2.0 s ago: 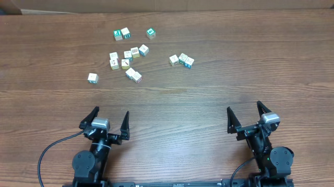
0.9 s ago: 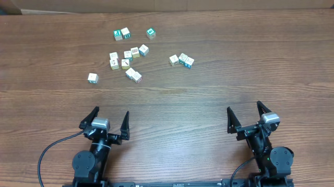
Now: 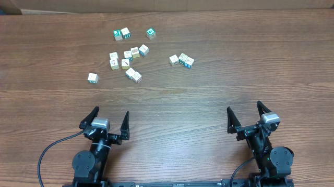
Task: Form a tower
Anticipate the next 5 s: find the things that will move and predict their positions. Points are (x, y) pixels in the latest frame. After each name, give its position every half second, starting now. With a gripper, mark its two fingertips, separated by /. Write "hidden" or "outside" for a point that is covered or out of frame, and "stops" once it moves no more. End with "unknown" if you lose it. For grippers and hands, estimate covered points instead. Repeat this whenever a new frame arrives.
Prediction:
robot's left gripper: (99, 108)/(126, 112) (99, 108)/(126, 112) (99, 108)/(126, 112) (99, 108)/(126, 112) (99, 108)/(126, 112) (99, 108)/(126, 112) (99, 108)/(126, 112) (98, 106)/(126, 111) (77, 95)/(113, 102) (79, 58)/(114, 64) (117, 55)/(121, 55)

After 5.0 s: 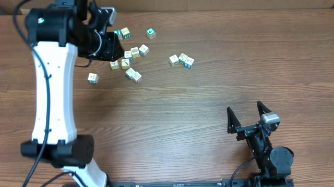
white block with blue side: (130, 73) (130, 73) (130, 73) (130, 73) (130, 73) (130, 73) (130, 73) (130, 73) (131, 73) (132, 69) (134, 57)
robot's left gripper: (117, 55)/(121, 55) (130, 64)/(130, 64) (127, 63)/(128, 63) (123, 49)/(134, 46) (118, 51)/(134, 45) (124, 65)/(138, 58) (125, 70)/(140, 63) (125, 74)/(138, 68) (129, 75)/(136, 71) (130, 71)/(134, 69) (130, 57)/(135, 55)

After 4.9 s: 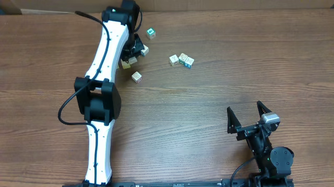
white block with blue side: (133, 60) (138, 47) (152, 58) (173, 100) (189, 137) (191, 138) (191, 138) (184, 136) (183, 136) (181, 136) (180, 135)
robot's left gripper: (129, 59)/(134, 57) (135, 47)/(142, 45) (149, 58)/(156, 57) (165, 73)/(173, 74) (167, 90)/(175, 90) (172, 106)/(190, 111) (183, 122)/(197, 134) (183, 129)/(192, 138) (179, 125)/(191, 135) (172, 131)/(184, 139) (176, 134)/(183, 137)

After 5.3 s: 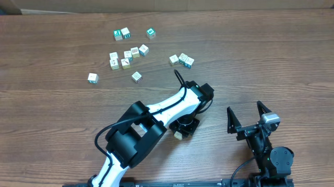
white block with blue side: (179, 135) (179, 117) (178, 101) (172, 105) (164, 107) stops
robot's left gripper: (177, 134)/(182, 137) (176, 121)/(181, 122) (177, 98)/(182, 99) (168, 105)/(174, 106) (156, 104)/(165, 104) (155, 108)/(165, 108) (157, 108)/(166, 108) (158, 108)/(166, 109) (158, 108)/(167, 109) (159, 109)/(165, 109) (155, 105)/(169, 105)

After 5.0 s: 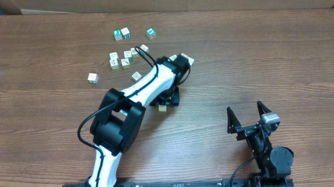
robot's left gripper: (155, 105)/(169, 105) (138, 72)/(163, 65) (136, 74)/(148, 70) (132, 78)/(144, 73) (132, 80)/(141, 76) (134, 81)/(139, 78) (137, 85)/(145, 83) (134, 90)/(150, 87) (137, 82)/(148, 79) (136, 77)/(144, 75) (137, 77)/(141, 75)

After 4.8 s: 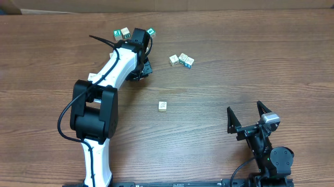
white block with red side: (139, 76) (139, 76) (138, 79) (136, 83) (135, 86) hidden hidden hidden hidden hidden hidden
robot's left gripper: (138, 77)/(141, 75) (137, 77)/(141, 75) (137, 78)/(141, 77) (135, 84)/(139, 84) (135, 84)/(140, 83) (138, 102)/(143, 101) (145, 119)/(149, 119) (150, 124)/(154, 123) (157, 121)/(161, 121) (160, 123)/(164, 123) (161, 126)/(165, 125)

